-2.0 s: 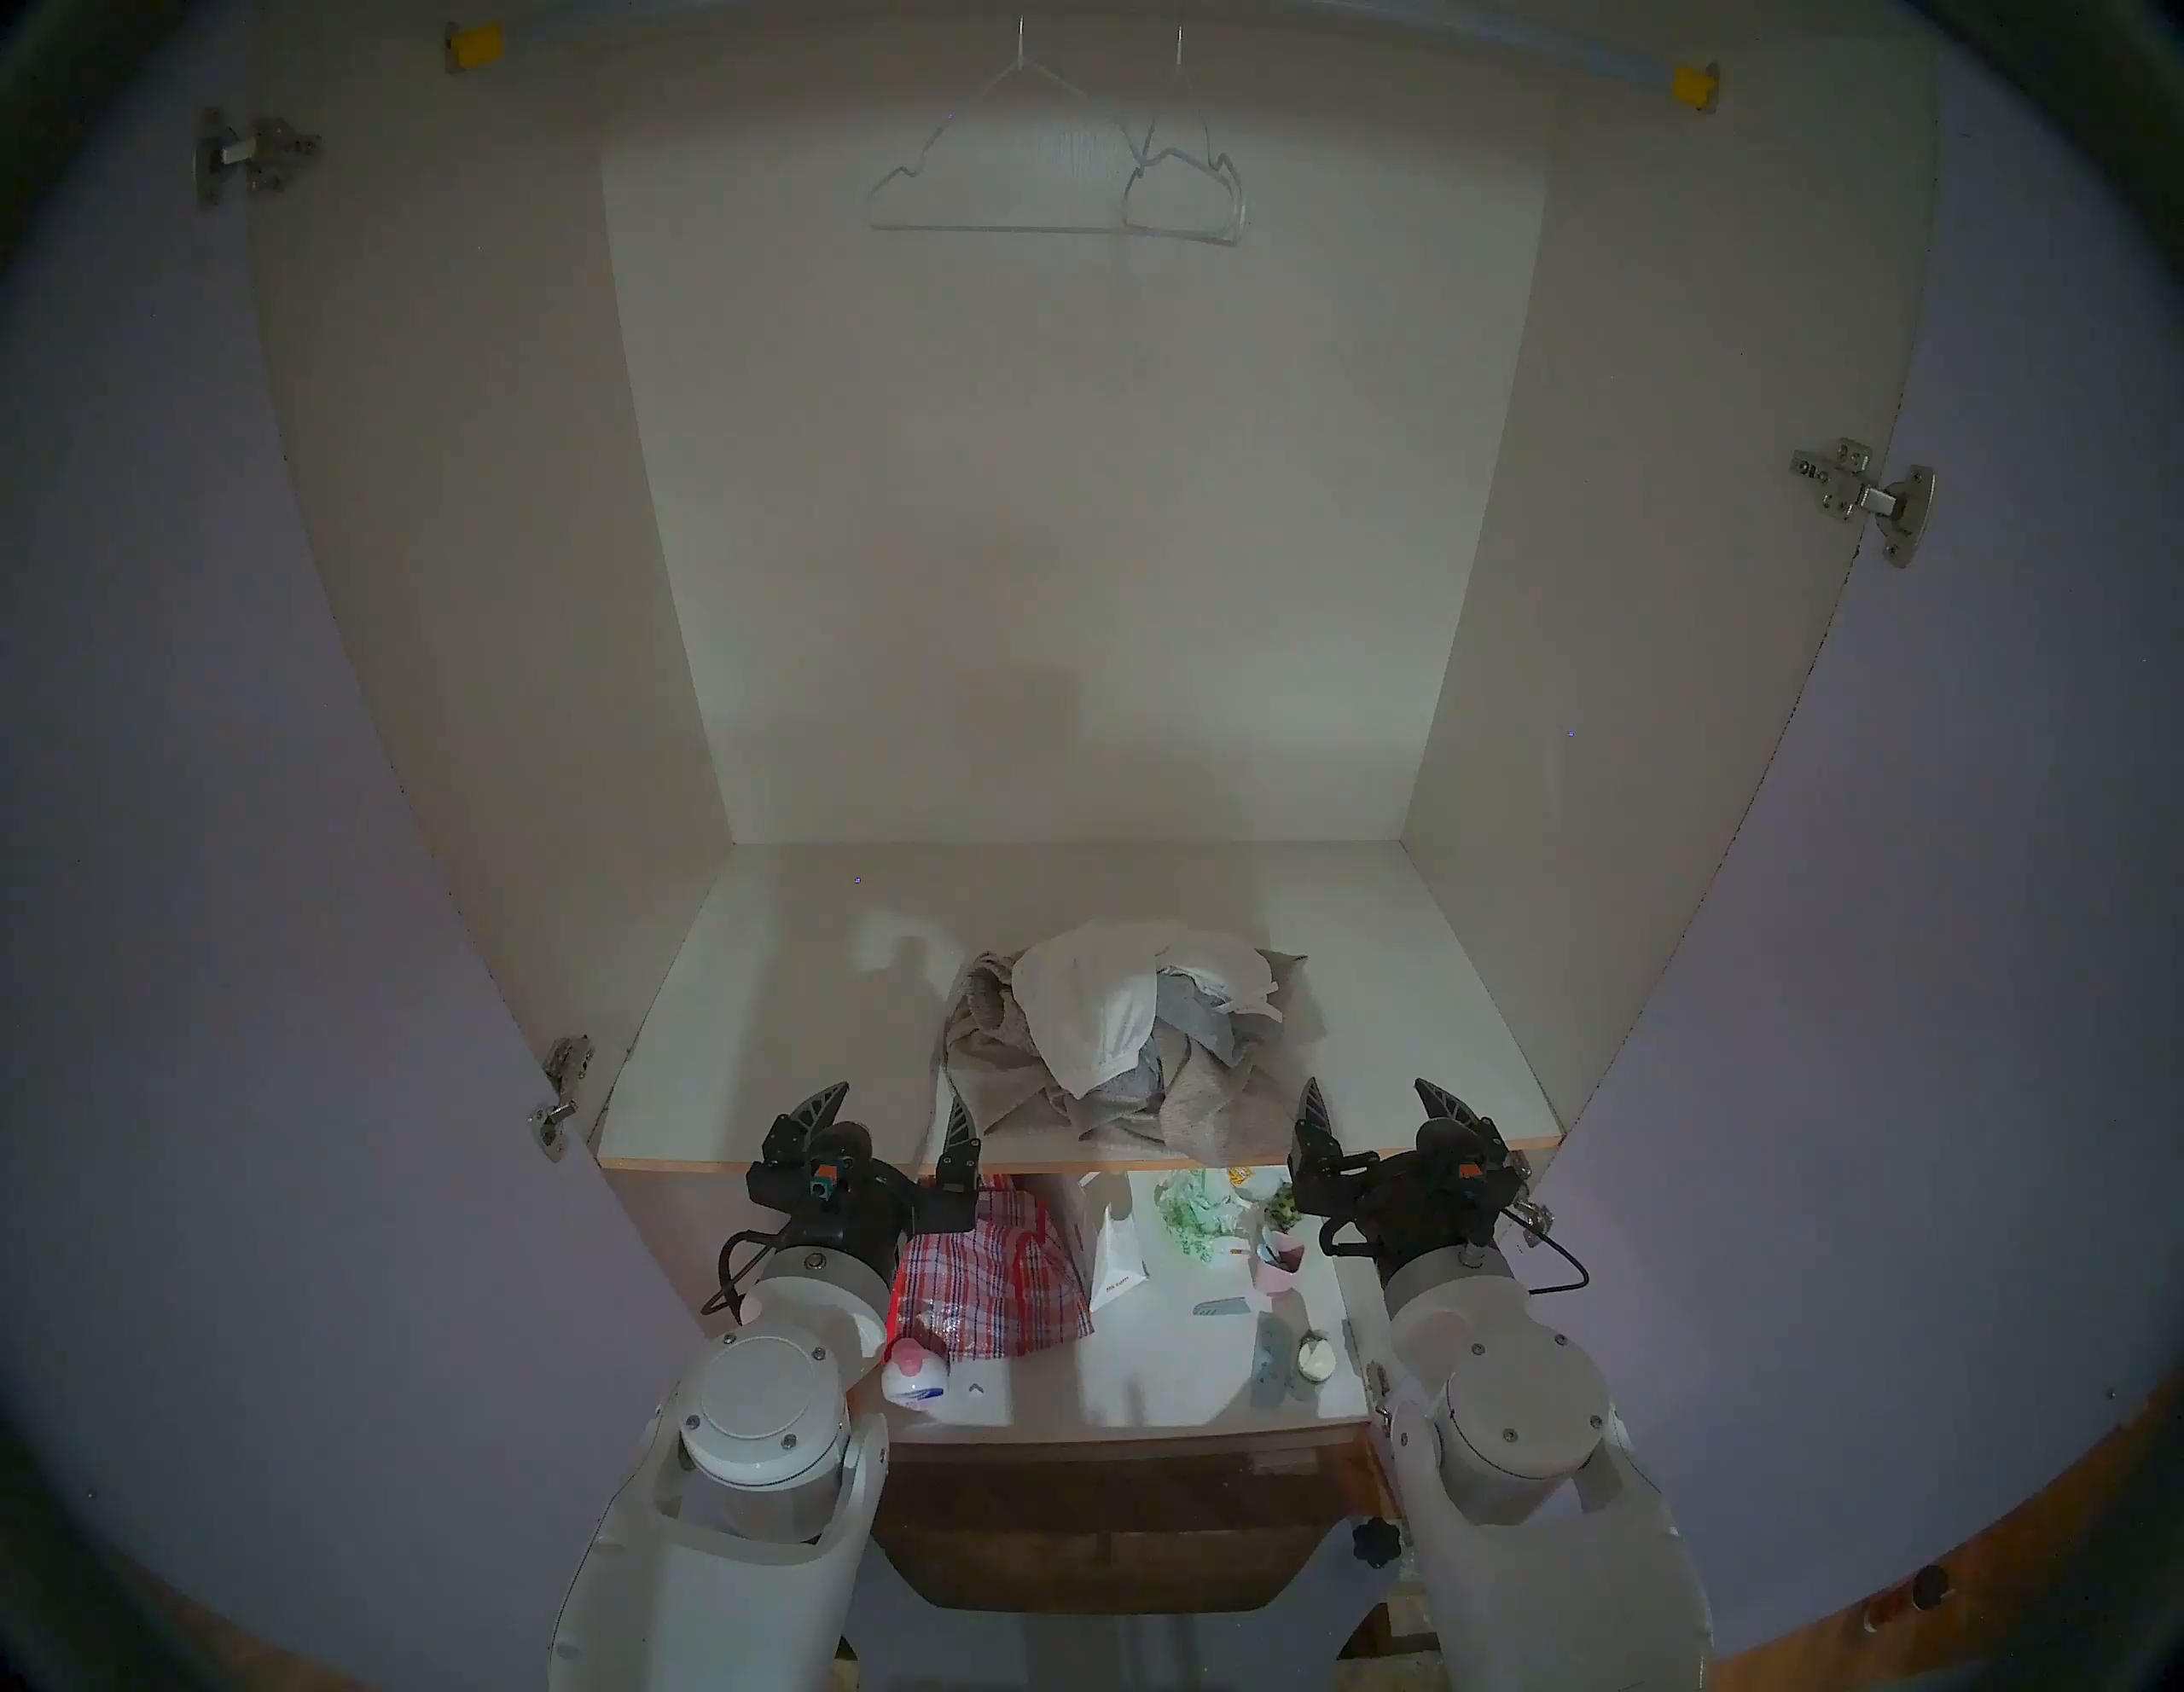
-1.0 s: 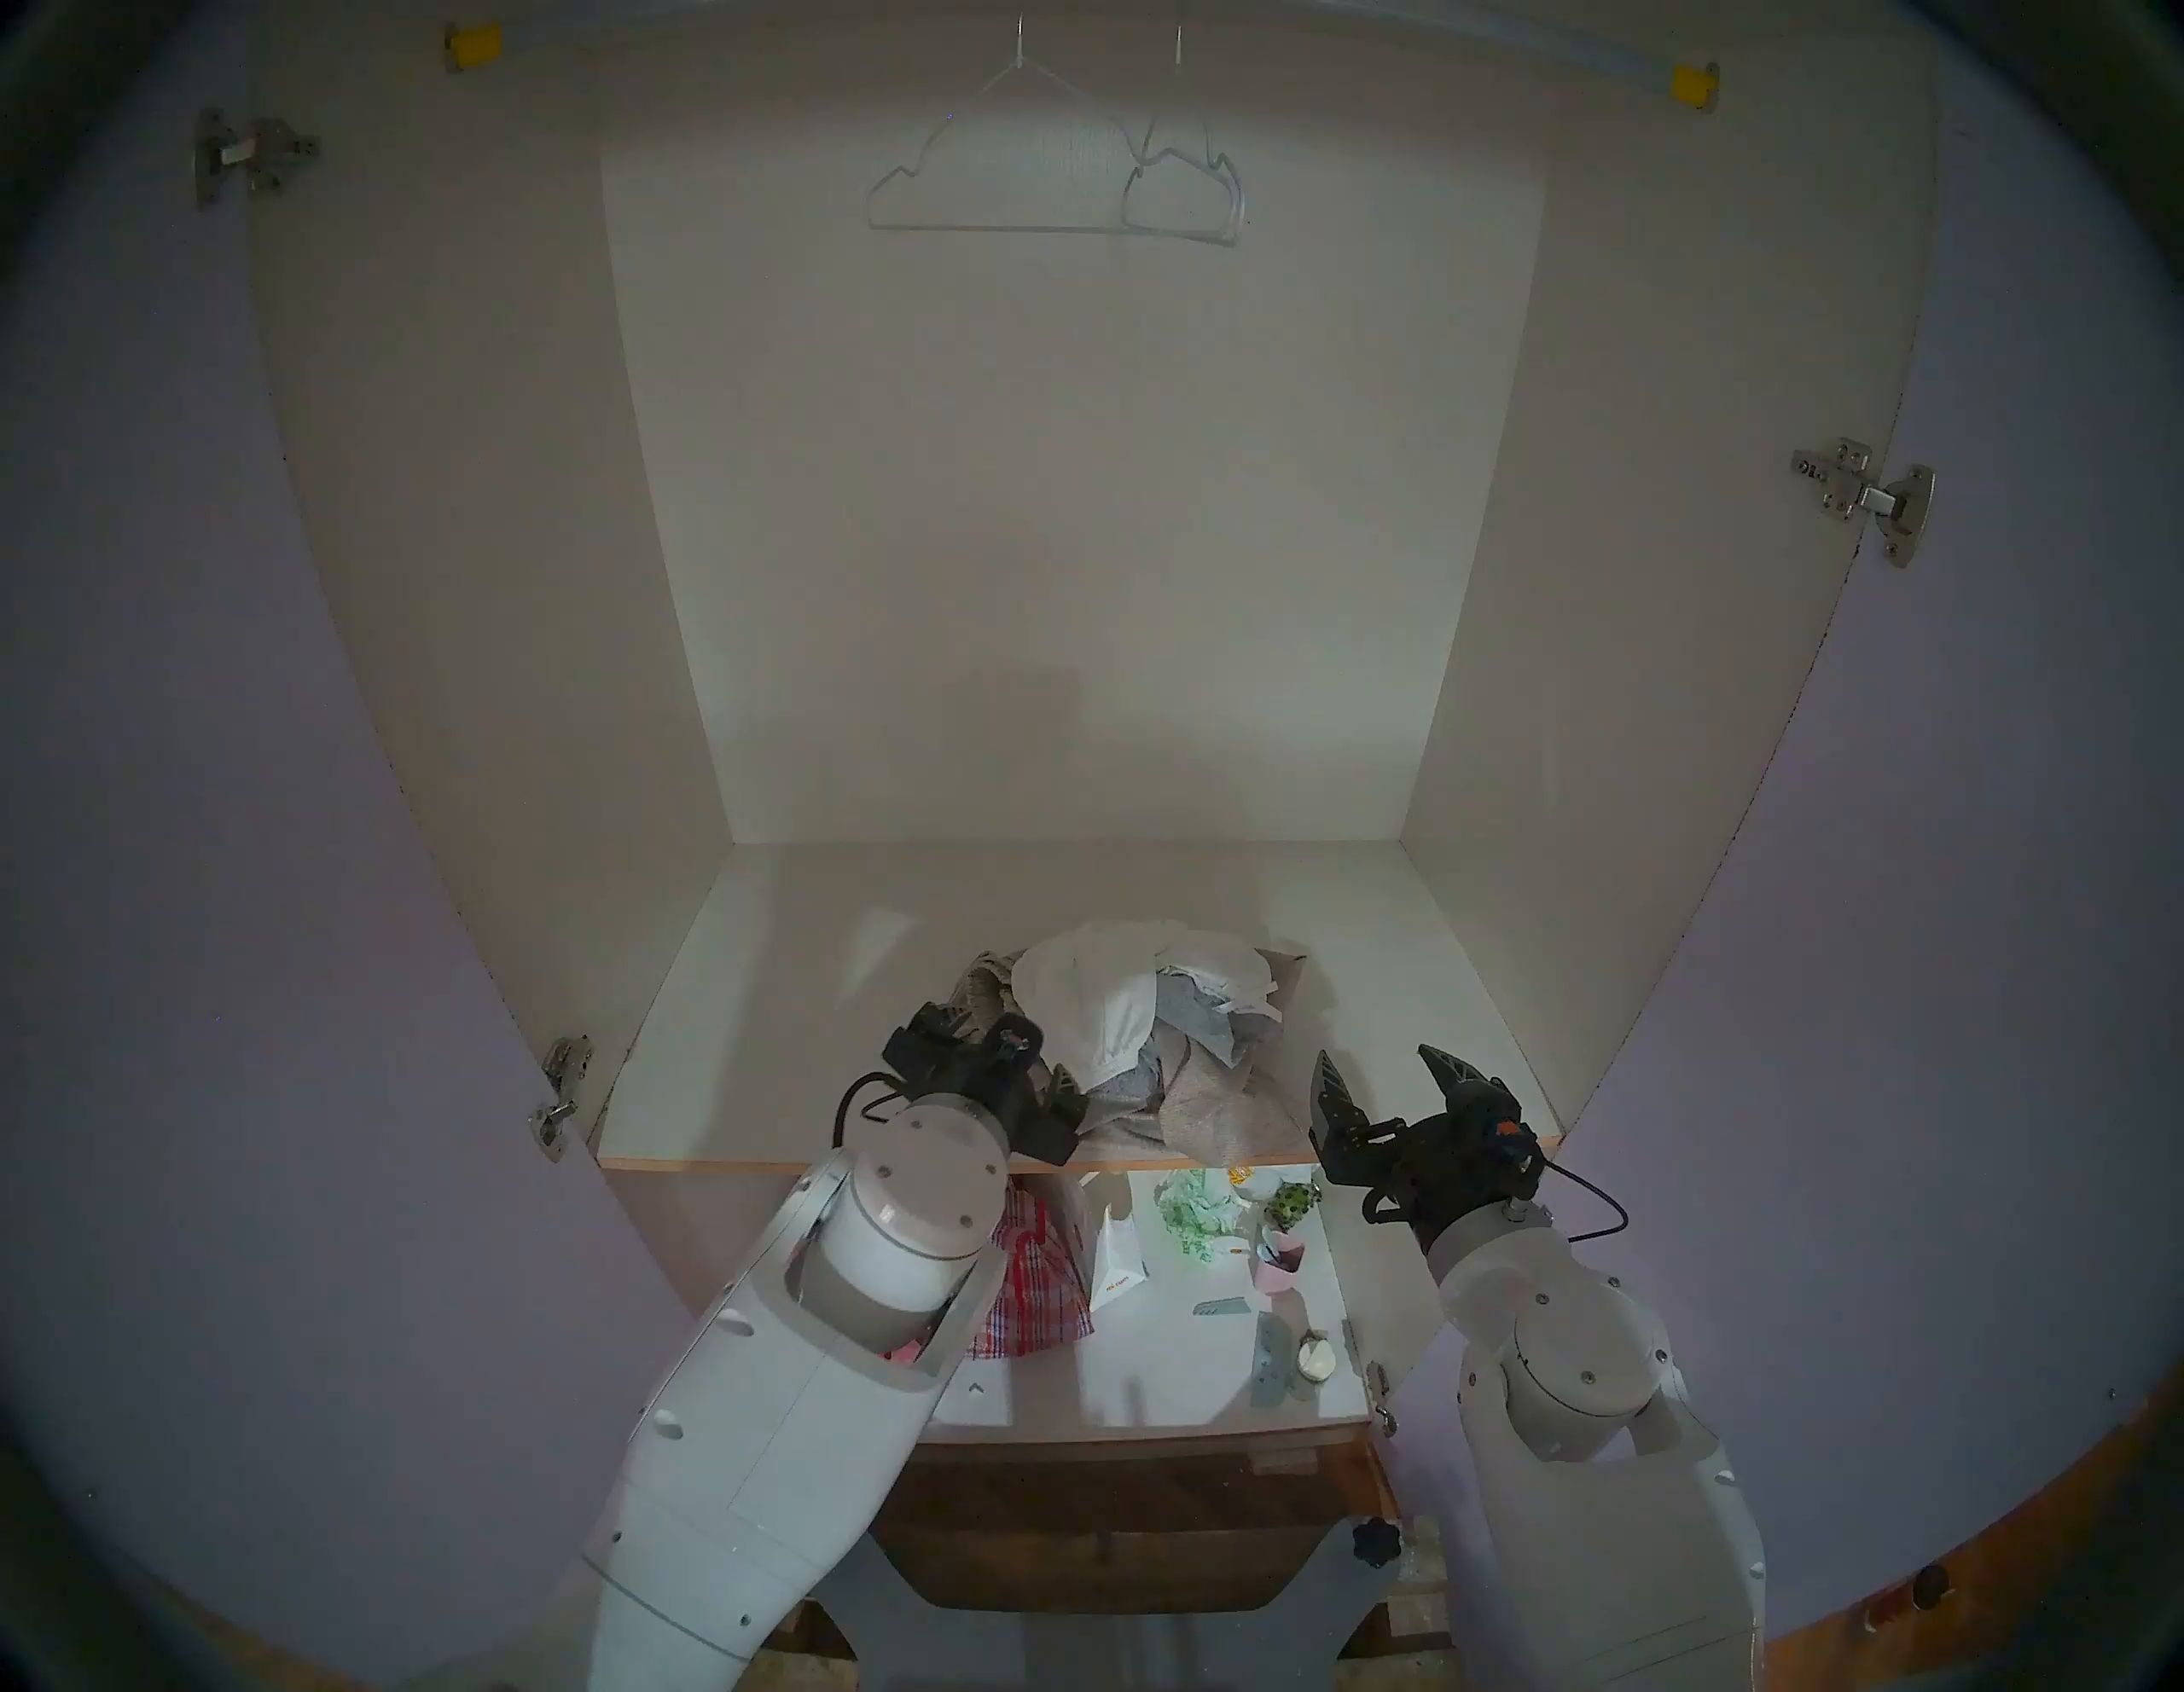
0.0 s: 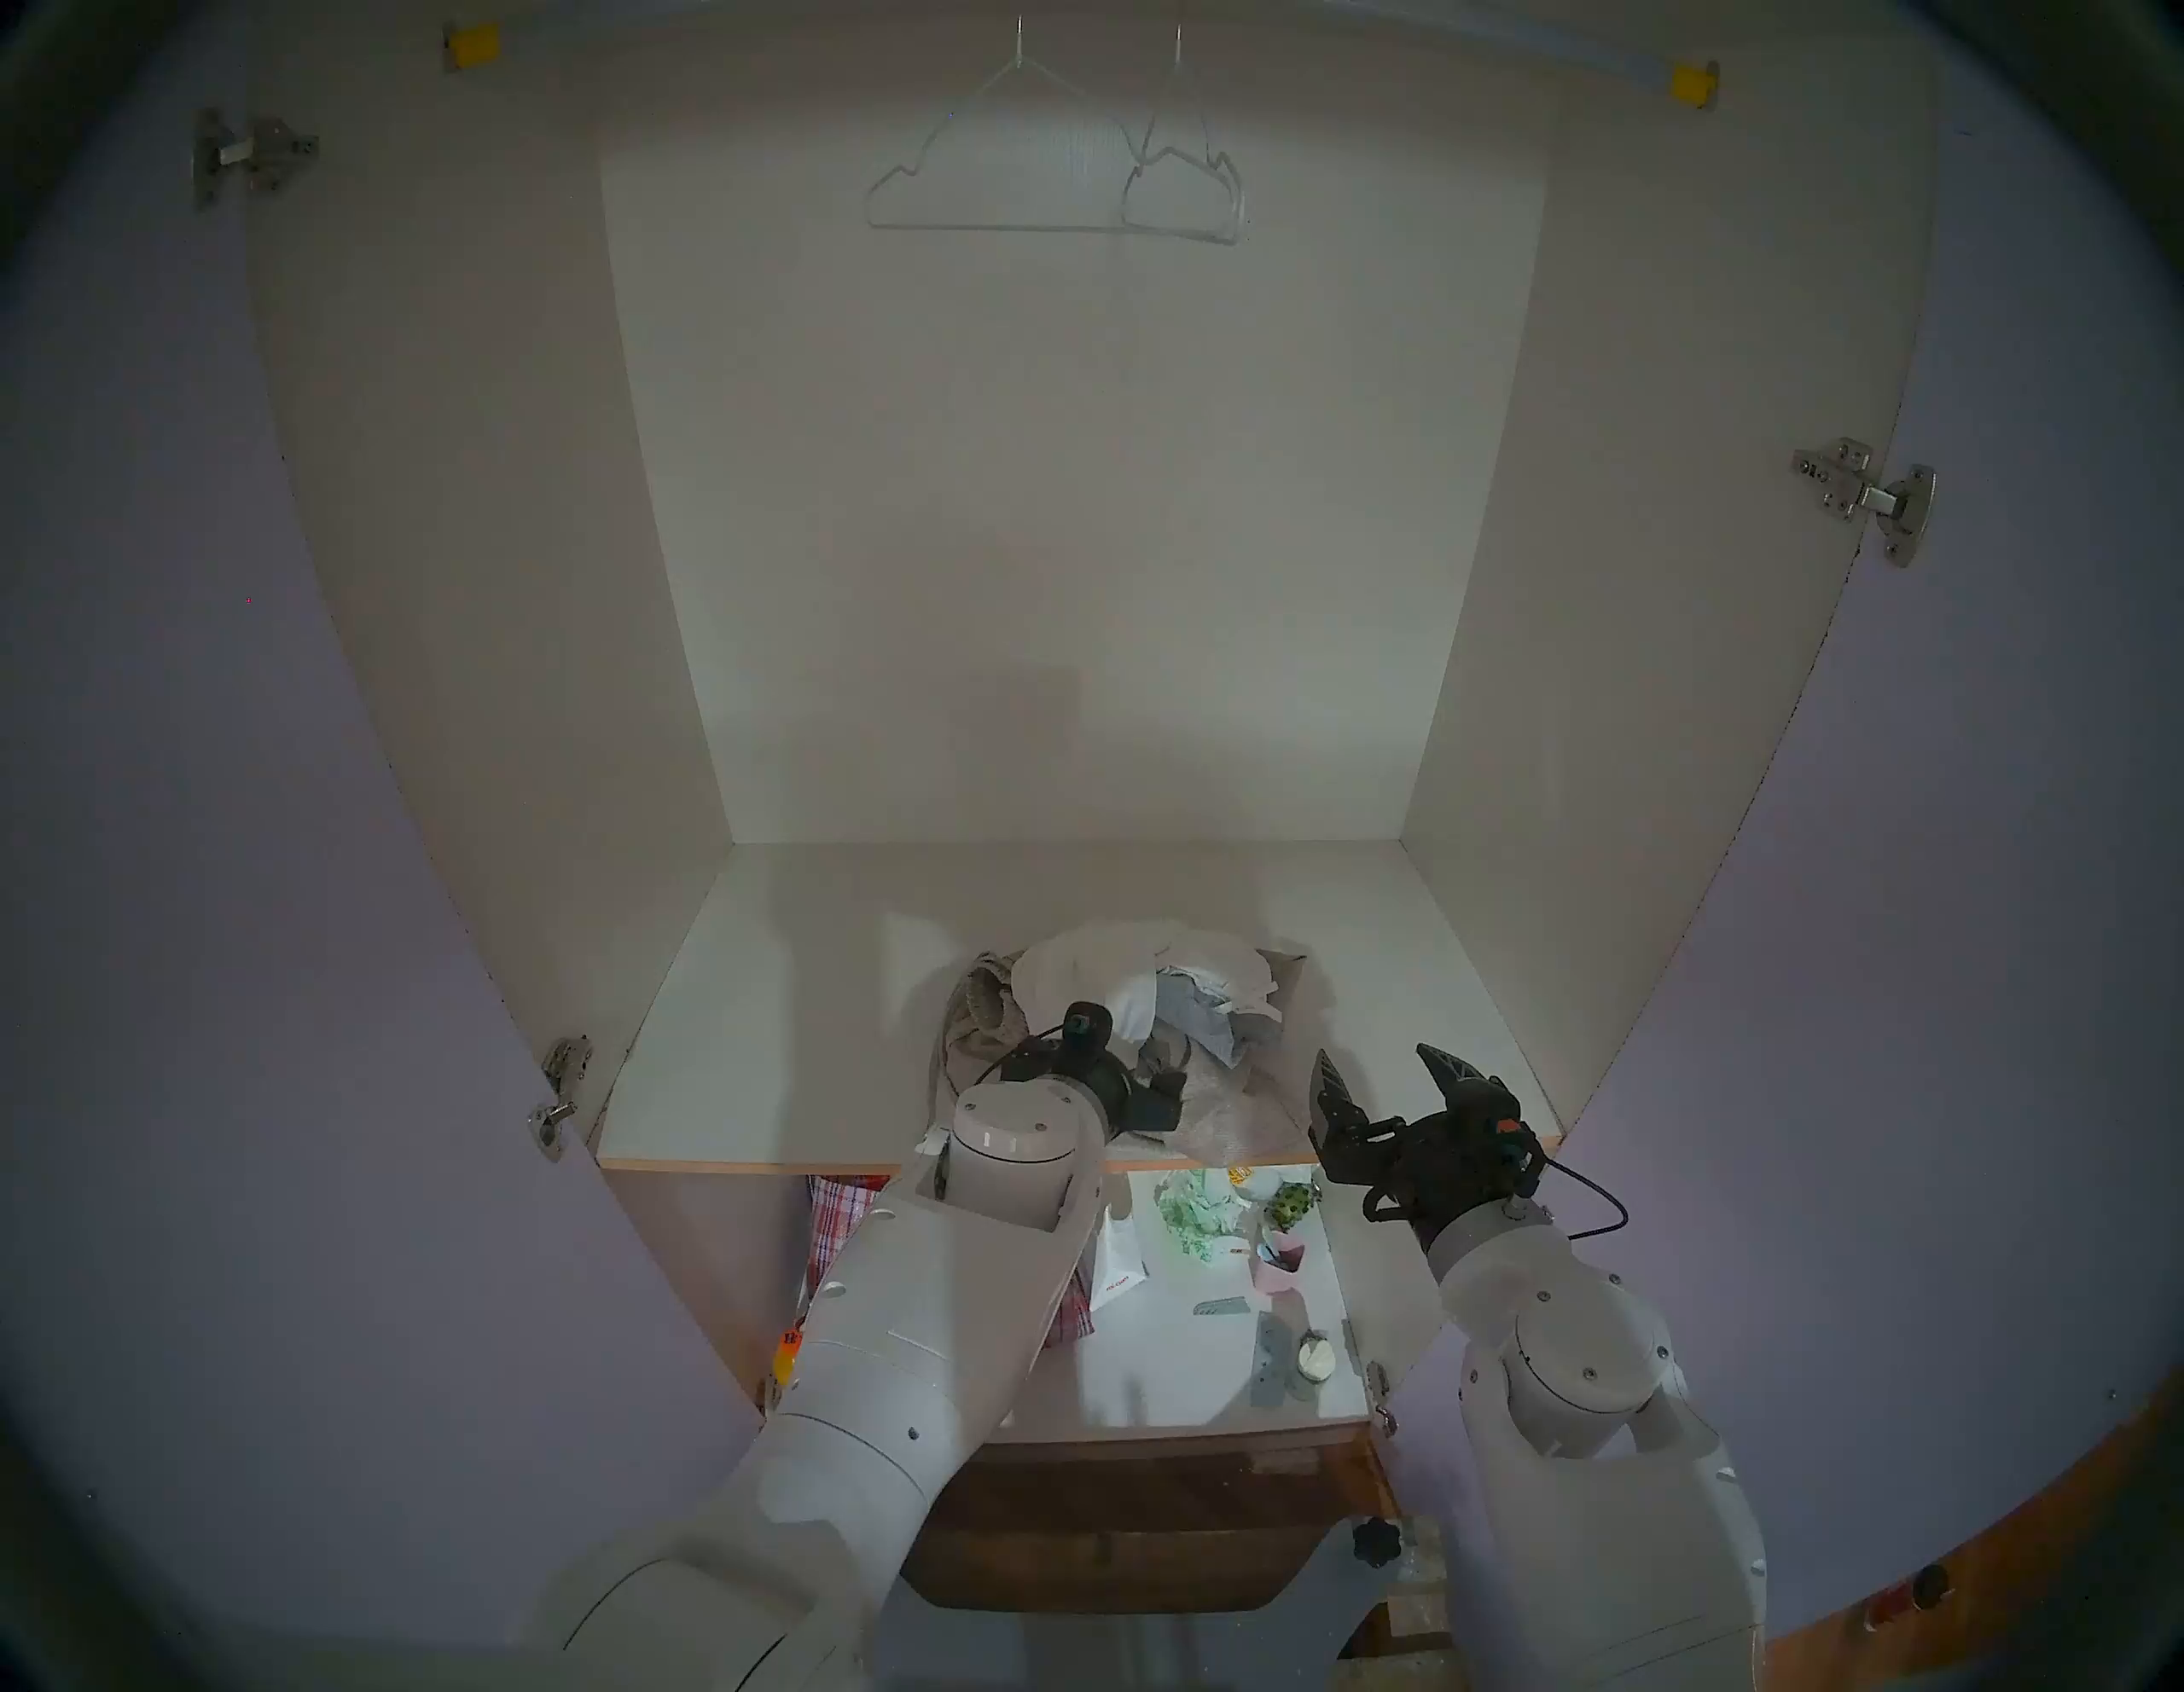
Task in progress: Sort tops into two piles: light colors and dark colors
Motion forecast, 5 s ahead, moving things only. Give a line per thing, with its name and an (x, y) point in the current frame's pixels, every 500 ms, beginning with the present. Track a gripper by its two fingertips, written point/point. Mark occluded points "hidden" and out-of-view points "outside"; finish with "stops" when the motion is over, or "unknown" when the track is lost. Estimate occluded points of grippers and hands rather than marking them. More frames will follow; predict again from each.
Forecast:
white top: (1119, 989) (1119, 989) (1117, 982) (1066, 970) (943, 964) (799, 962) (809, 940) (797, 965) (792, 982) stops
robot's left gripper: (1070, 1073)/(1153, 1092) (1077, 1033)/(1160, 1059) (1114, 1078)/(1117, 1080) (931, 931)/(935, 932) (754, 809)/(759, 810) (798, 734)/(801, 736) (723, 780)/(725, 783) (685, 850)/(687, 858) (769, 833)/(799, 909) (732, 834)/(773, 910) (723, 830)/(765, 905)
robot's right gripper: (1413, 1066)/(1318, 1072) (1413, 1066)/(1317, 1072) (1413, 1065)/(1317, 1072) (1412, 1066)/(1317, 1072) (1412, 1066)/(1317, 1072) (1411, 1066)/(1317, 1072) (1411, 1066)/(1317, 1072) (1412, 1066)/(1317, 1072) (1411, 1066)/(1316, 1072) (1333, 1023)/(1251, 1047) (1235, 1106)/(1162, 1110)

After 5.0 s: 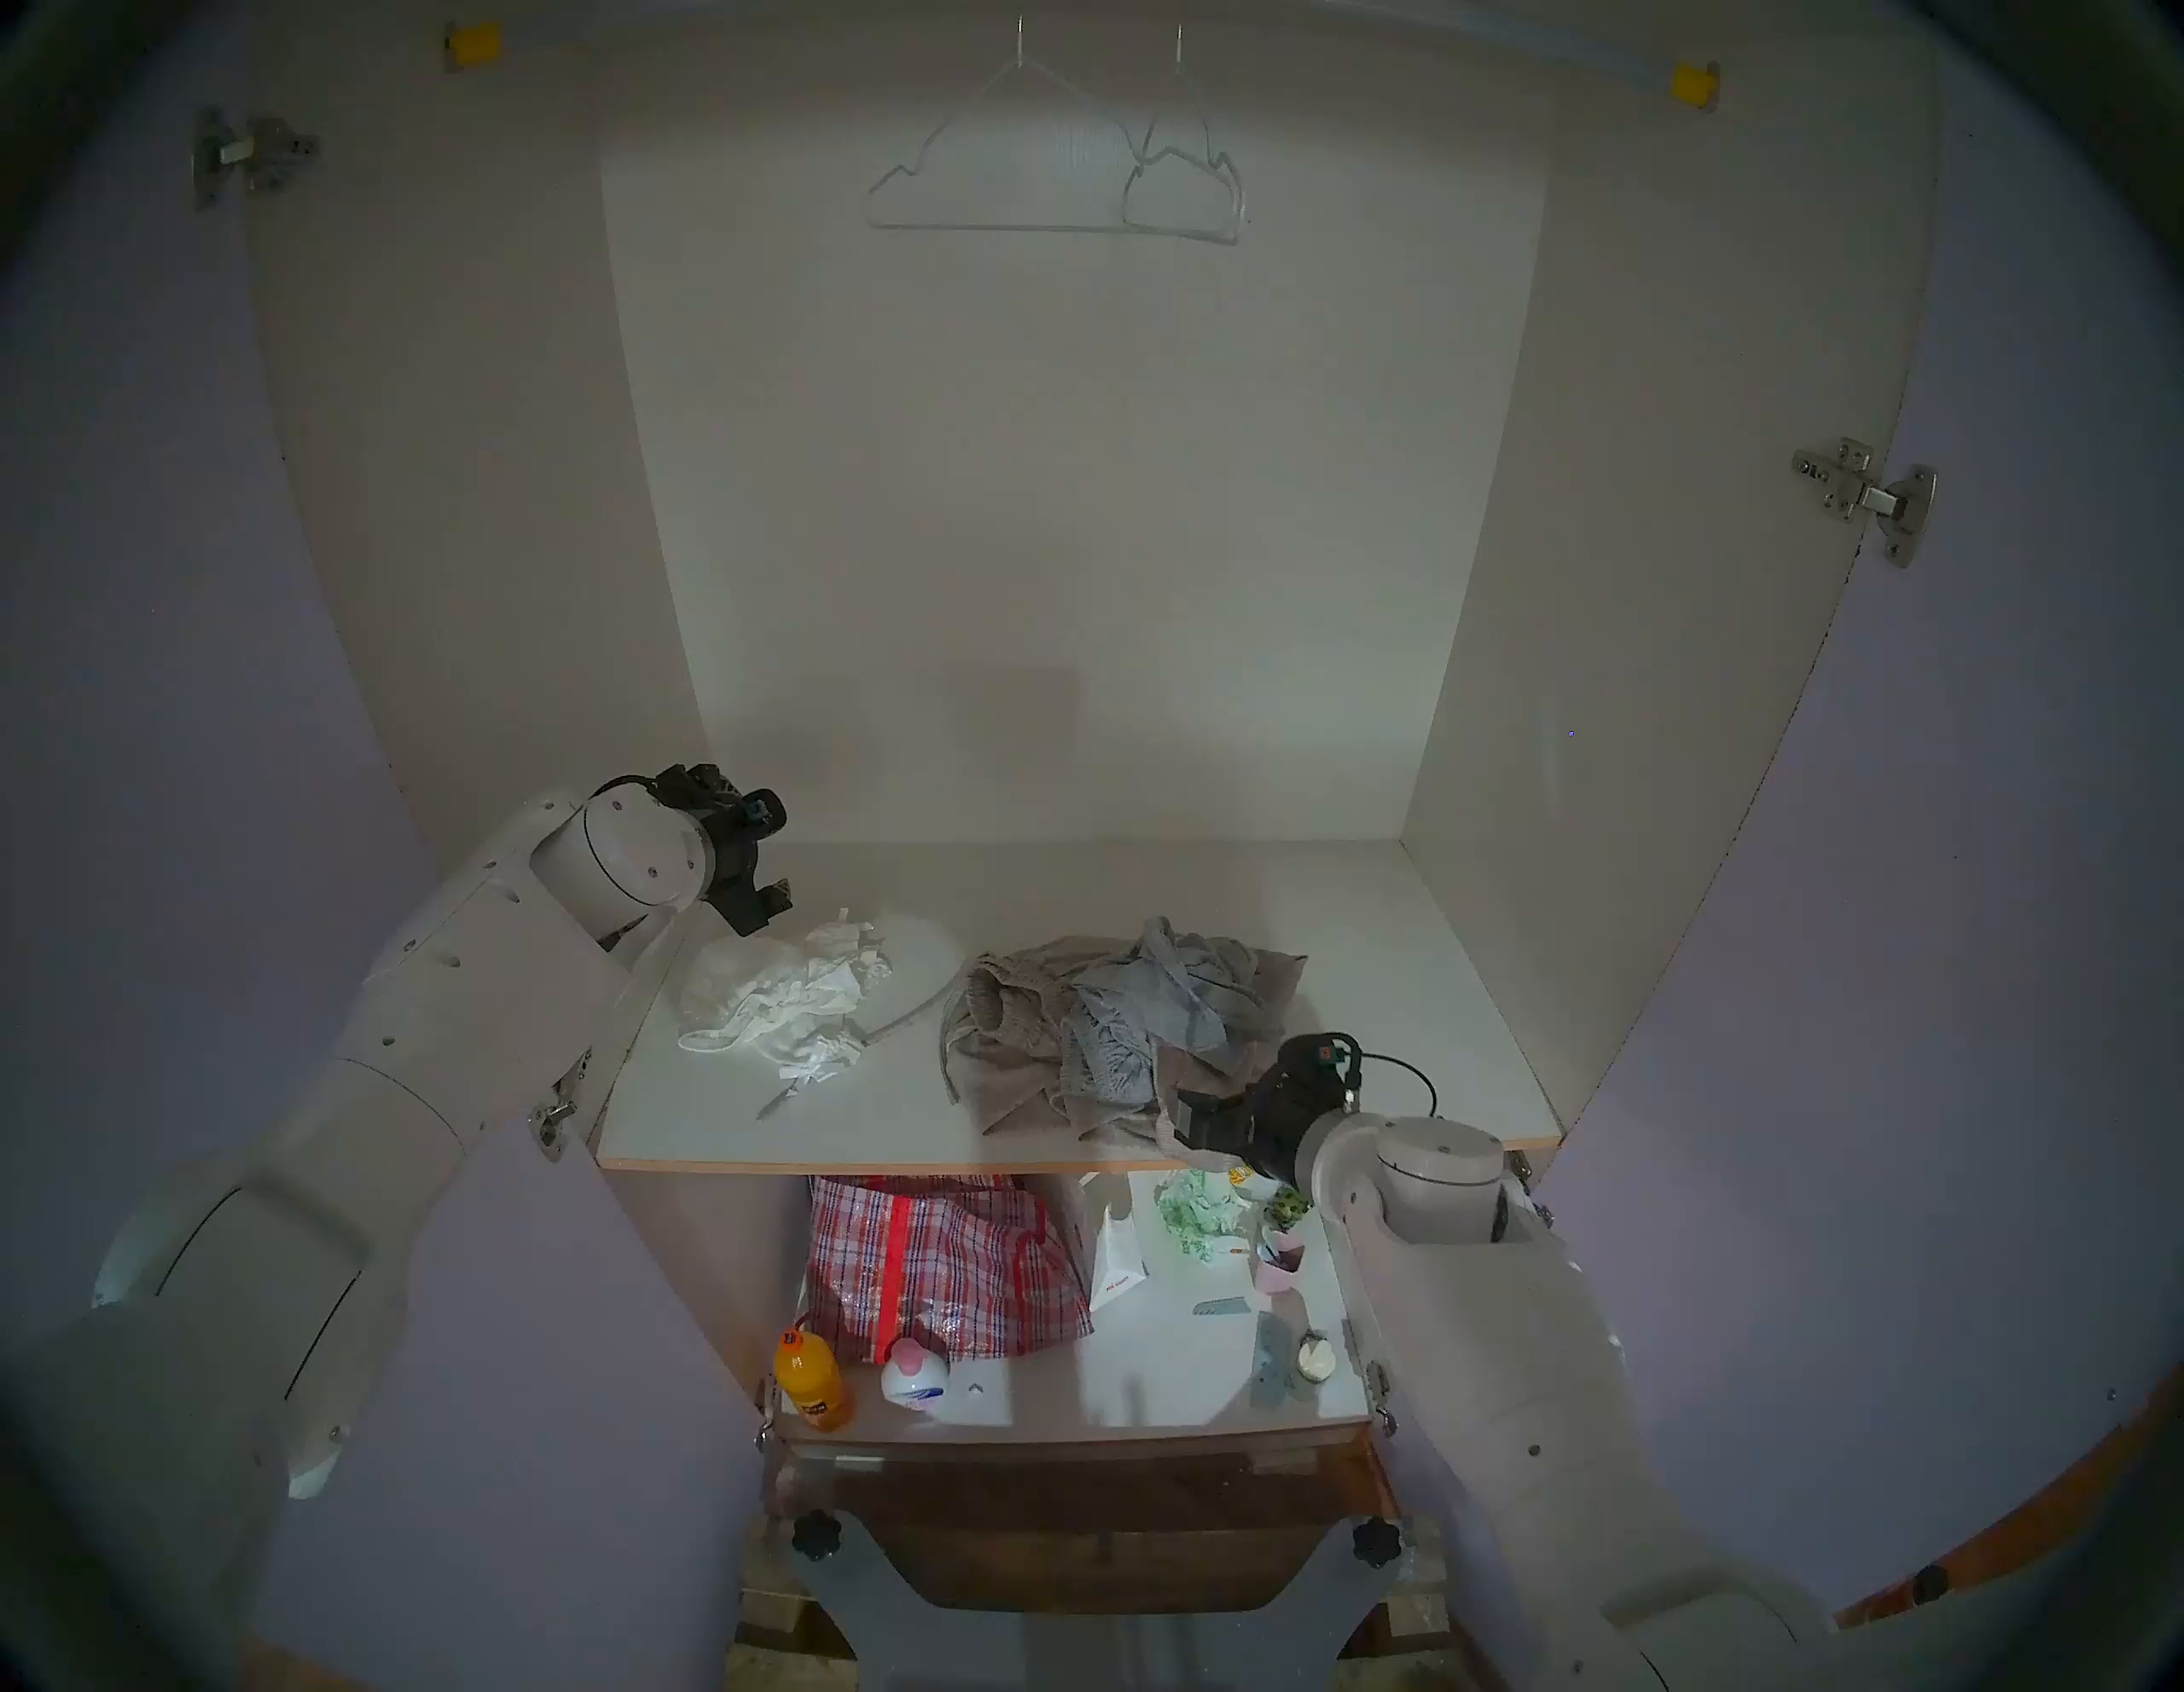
blue-grey top: (1157, 1020) (1157, 1020) (1151, 1010) (1146, 982) (1157, 986) (1157, 1014) (1160, 1017) (1157, 1023) (1157, 1020) (1173, 969) (1188, 918)
robot's right gripper: (1235, 1106)/(1162, 1110) (1153, 1002)/(1080, 1022) (1136, 1009)/(1132, 1010) (1183, 871)/(1180, 872) (1194, 918)/(1191, 919) (1187, 1040)/(1184, 1041) (1184, 1080)/(1150, 1091) (1180, 952)/(1099, 976) (1130, 1013)/(1127, 1014) (1143, 859)/(1140, 860) (1201, 808)/(1198, 809)

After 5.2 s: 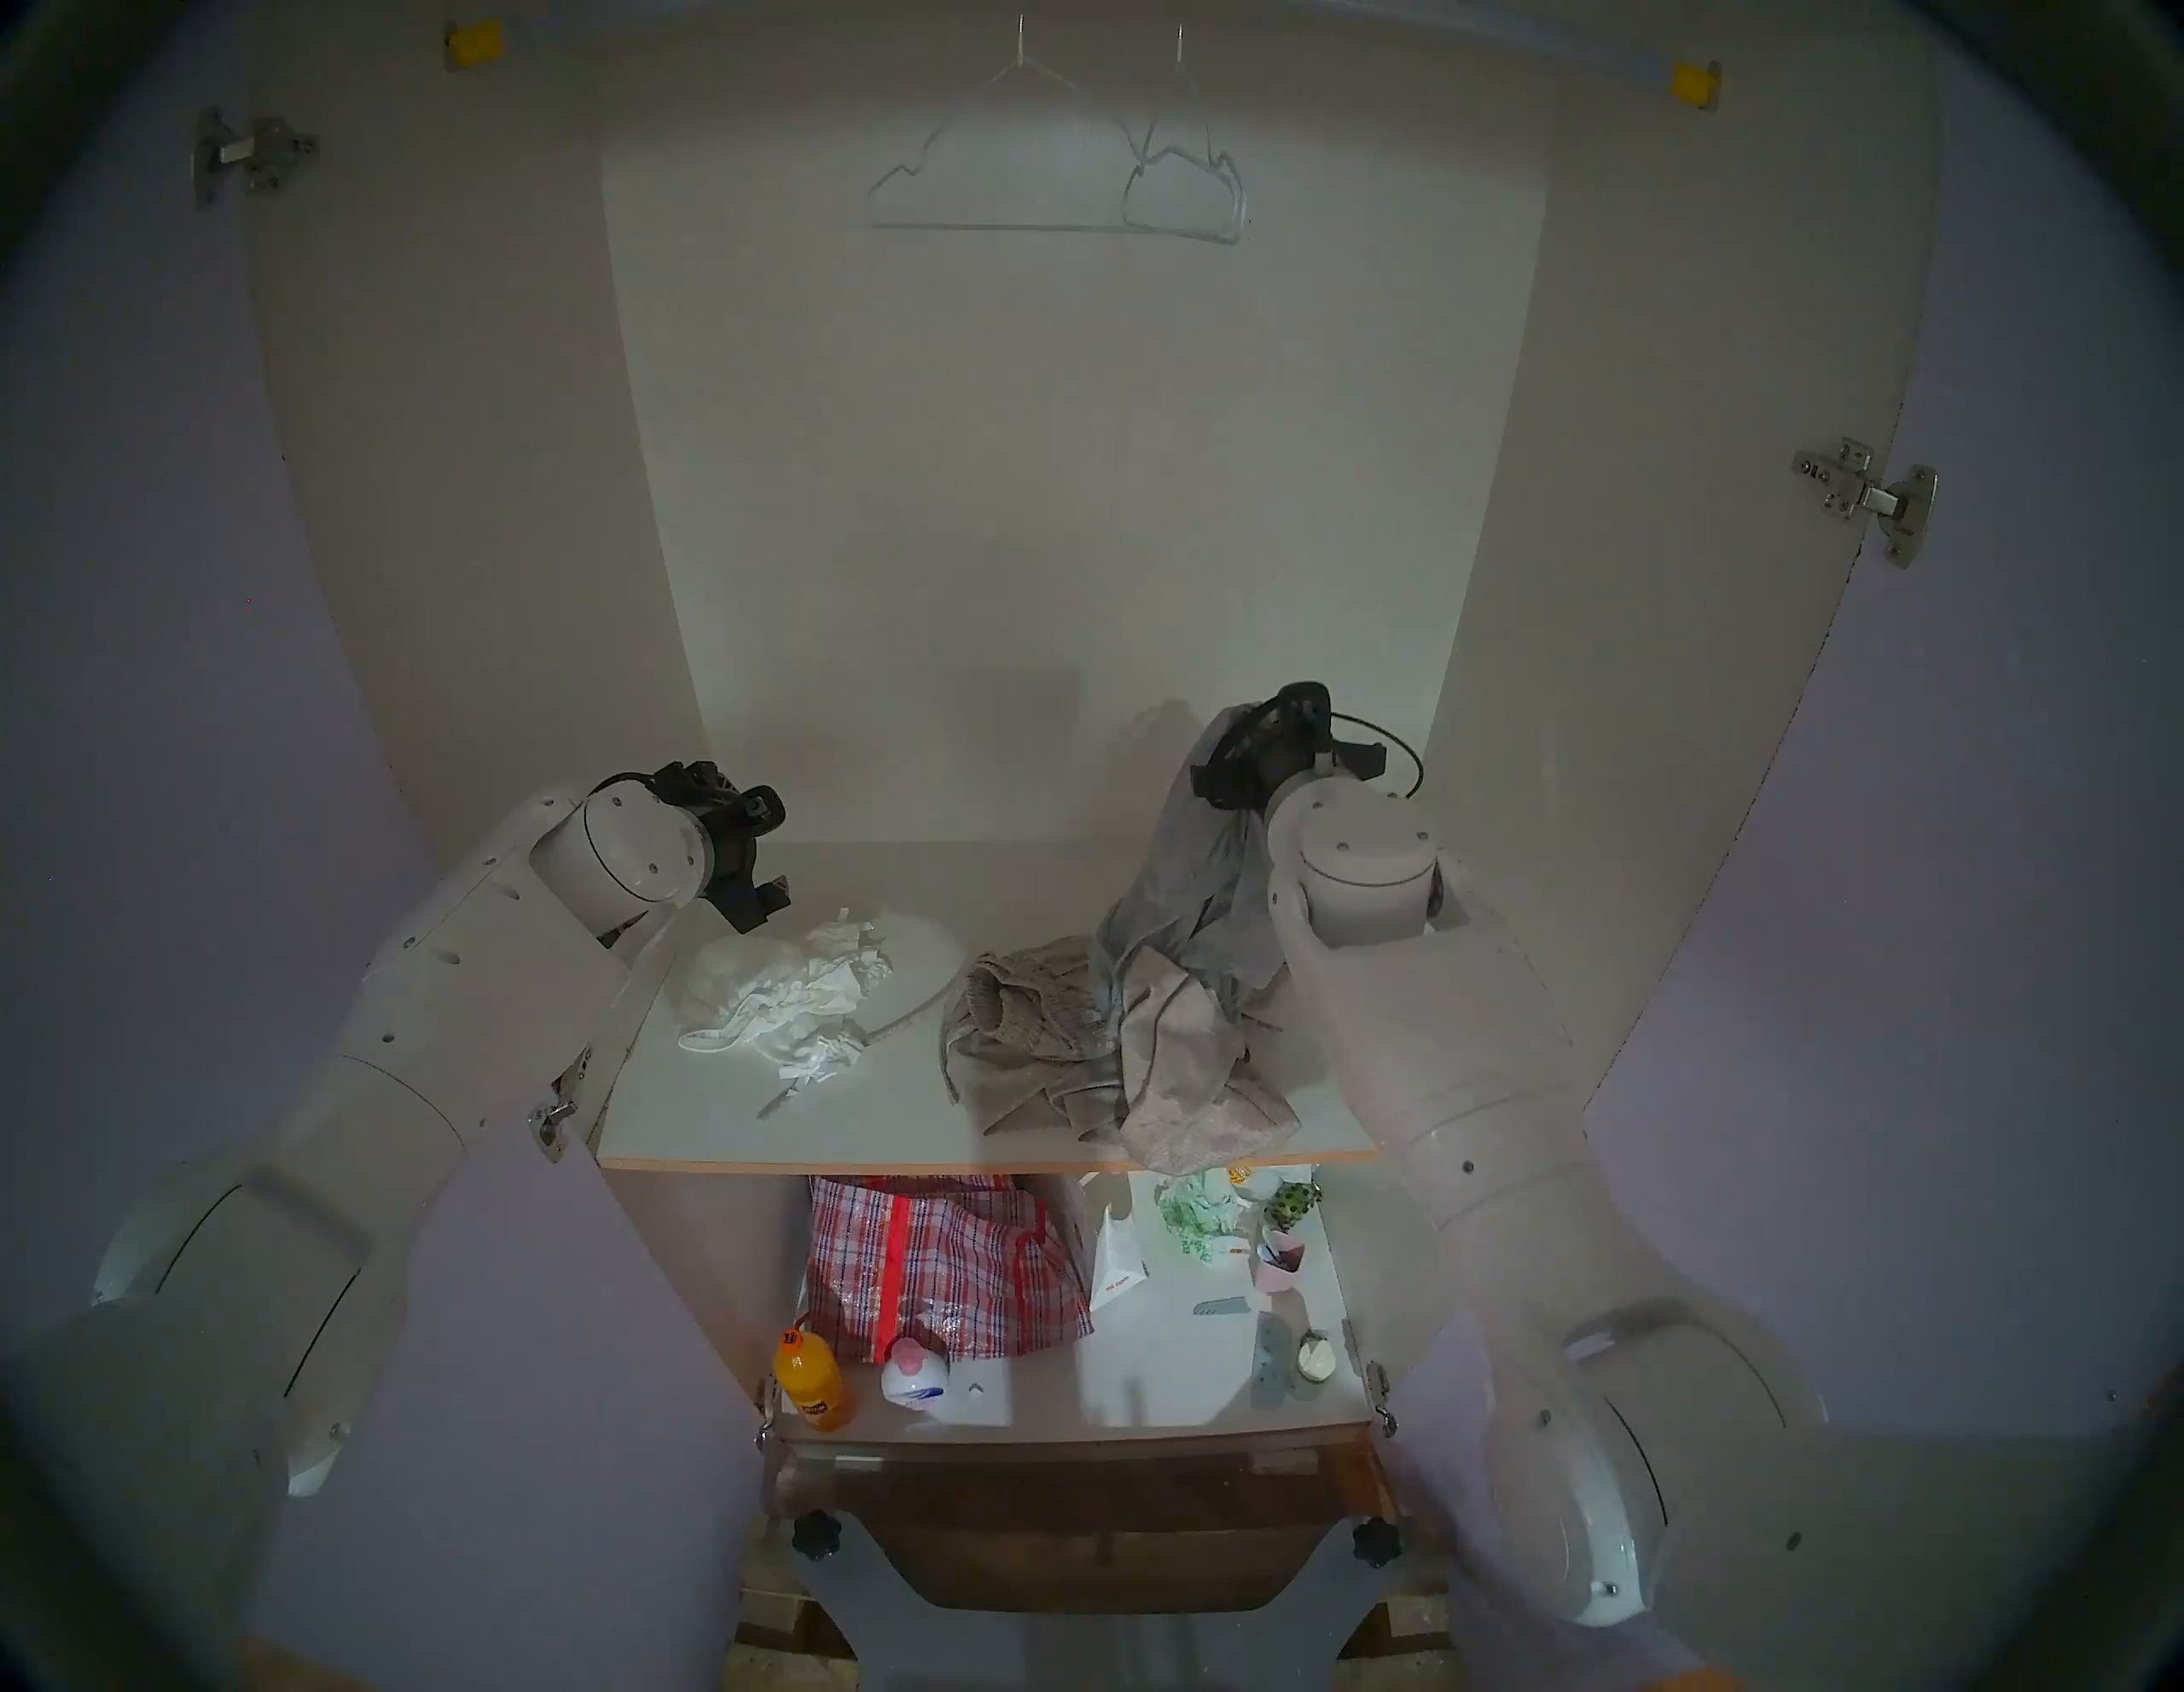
blue-grey top: (1194, 897) (1256, 877) (1382, 860) (1409, 931) (1413, 965) (1413, 978) stops
robot's right gripper: (1244, 735)/(1241, 735) (1341, 681)/(1338, 681) (1431, 659)/(1428, 658) (1474, 764)/(1471, 763) (1481, 872)/(1413, 846) (1480, 896)/(1407, 856) (1341, 871)/(1262, 873) (1191, 938)/(1117, 948) (1168, 1023)/(1093, 1039) (1159, 1079)/(1104, 1093) (1173, 952)/(1170, 953)

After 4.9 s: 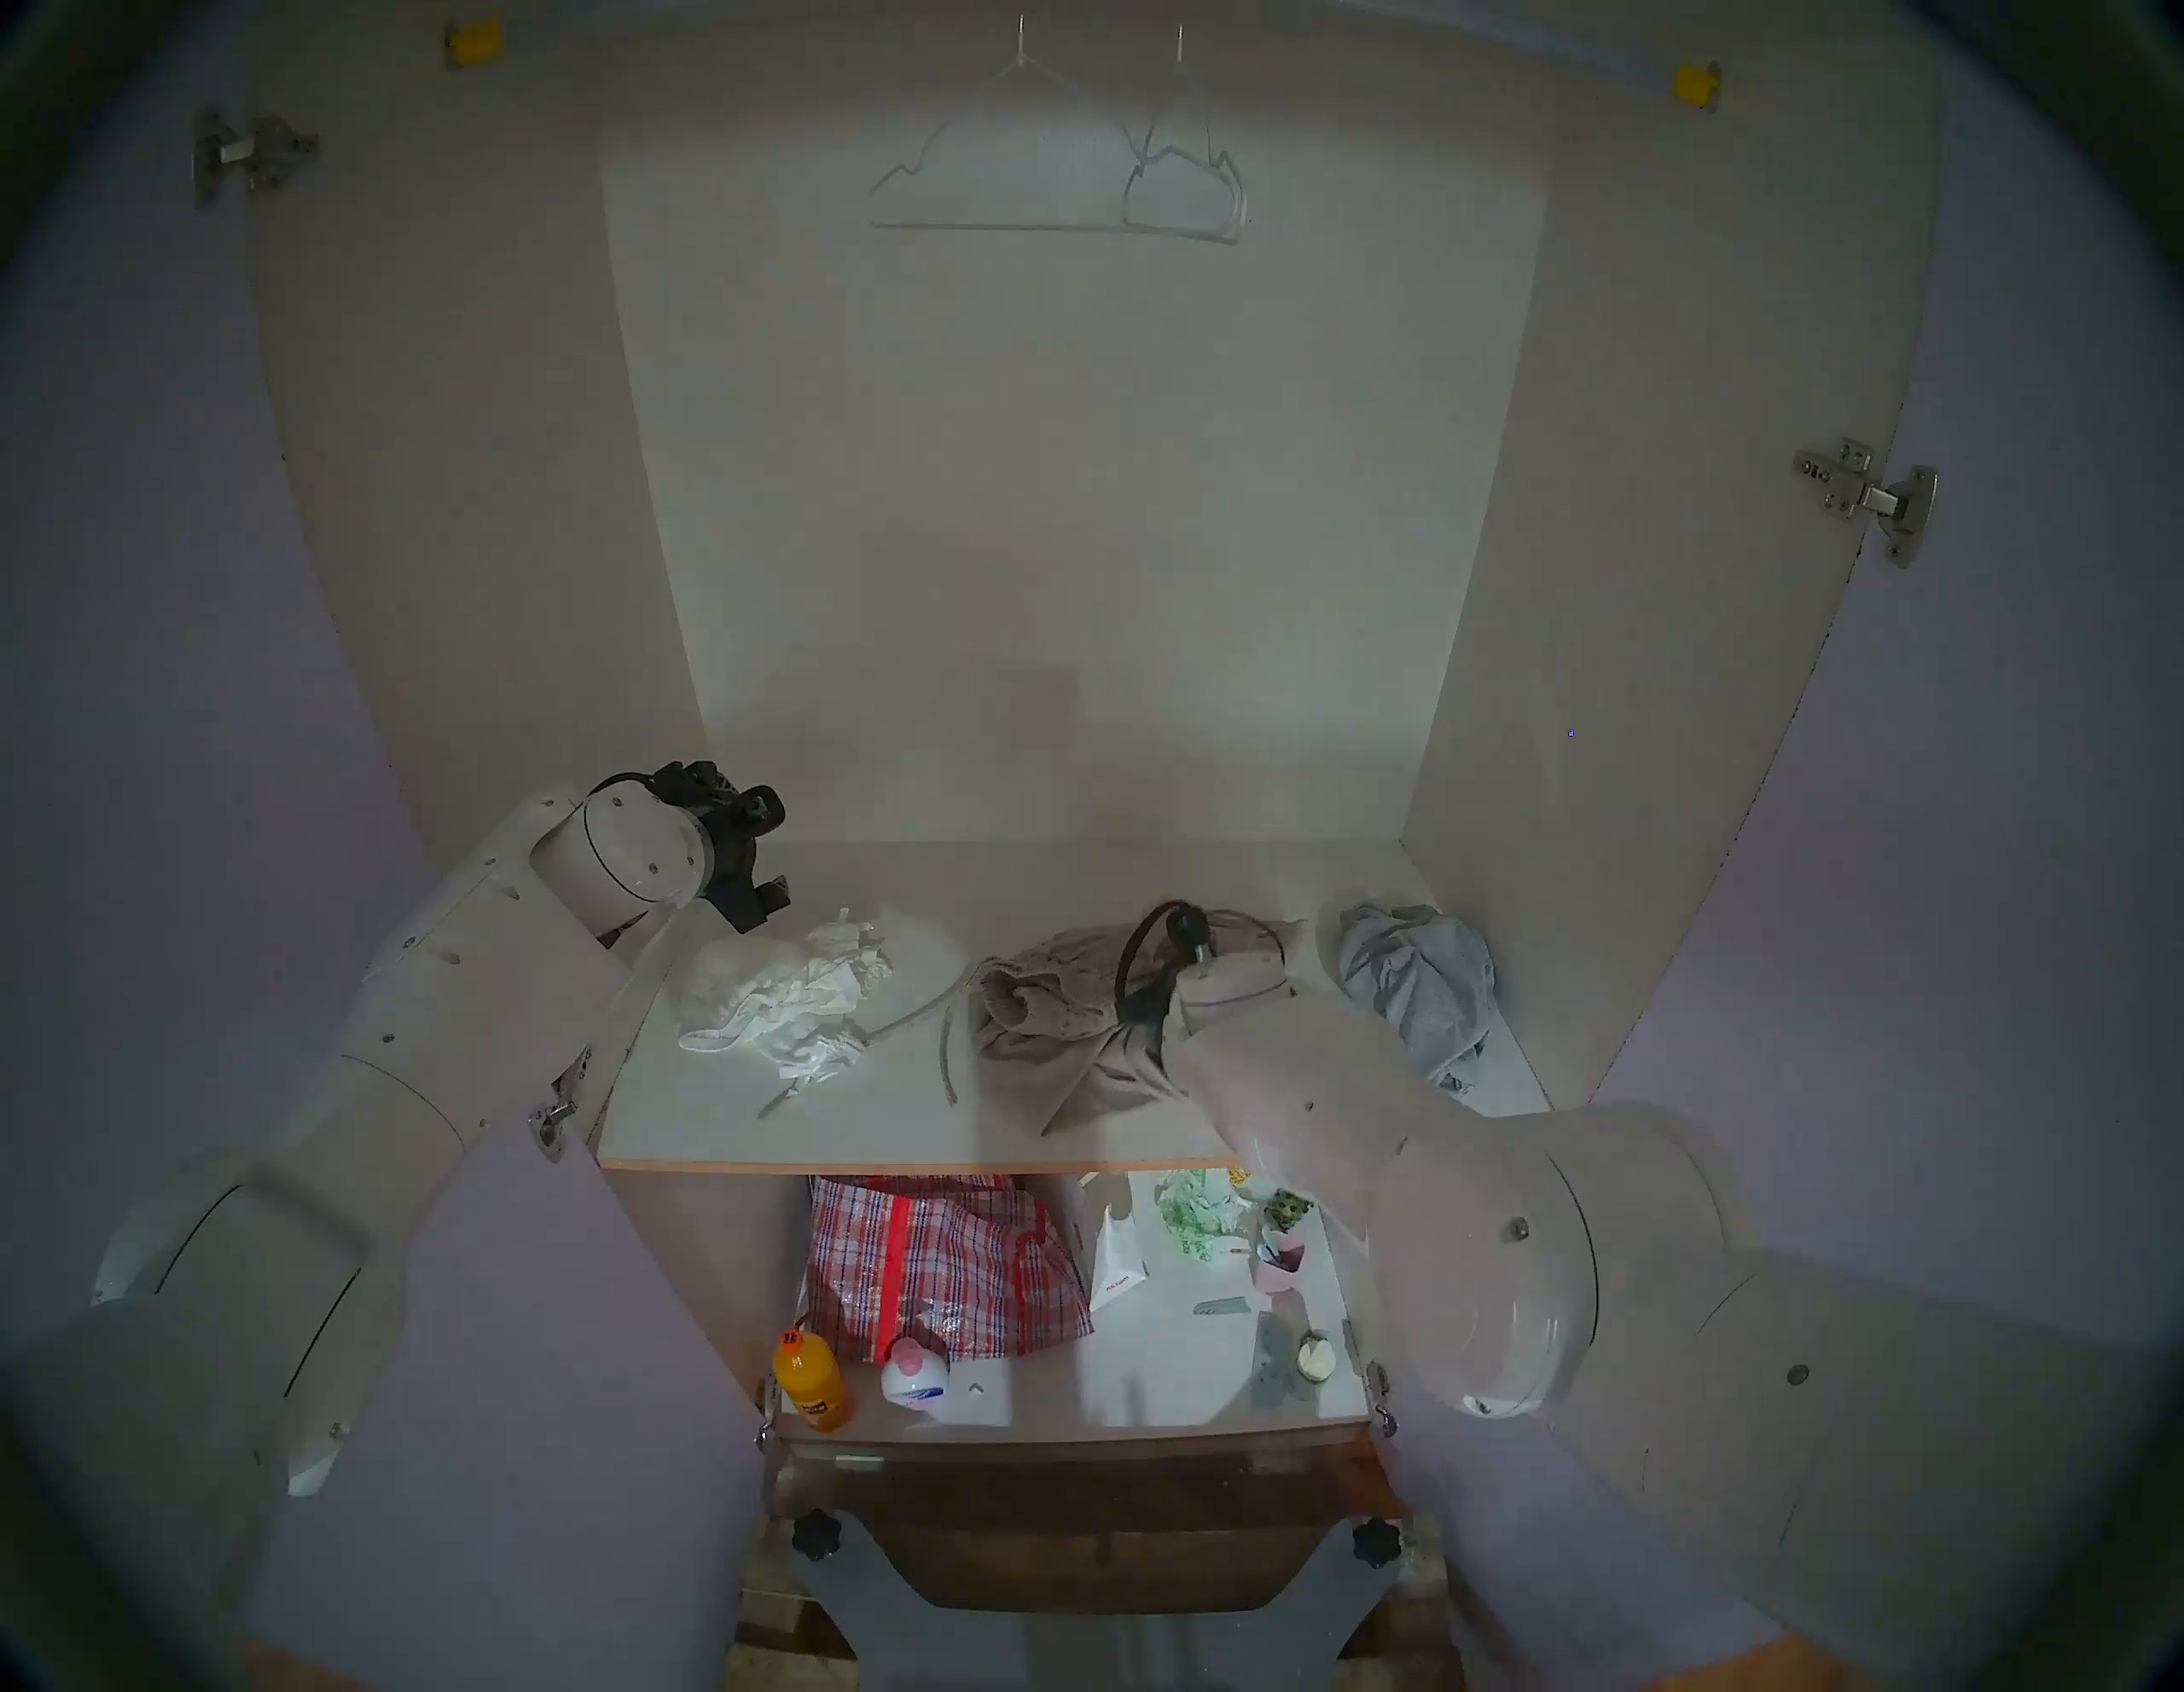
taupe top with straps: (1130, 1013) (1137, 1009) (1145, 1004) (1153, 999) (1155, 998) (1156, 997) (1156, 997) (1155, 1000) (1154, 1002) (1153, 993) (1155, 963)
robot's right gripper: (1162, 1010)/(1160, 1011) (1230, 792)/(1227, 792) (1229, 780)/(1226, 781) (1121, 1025)/(1118, 1026) (1158, 1052)/(1078, 1057) (1093, 1102)/(1089, 1102) (1093, 902)/(1091, 902) (1140, 1002)/(1071, 1010) (1187, 1052)/(1109, 1046) (1180, 1083)/(1174, 1083) (1219, 804)/(1213, 804)

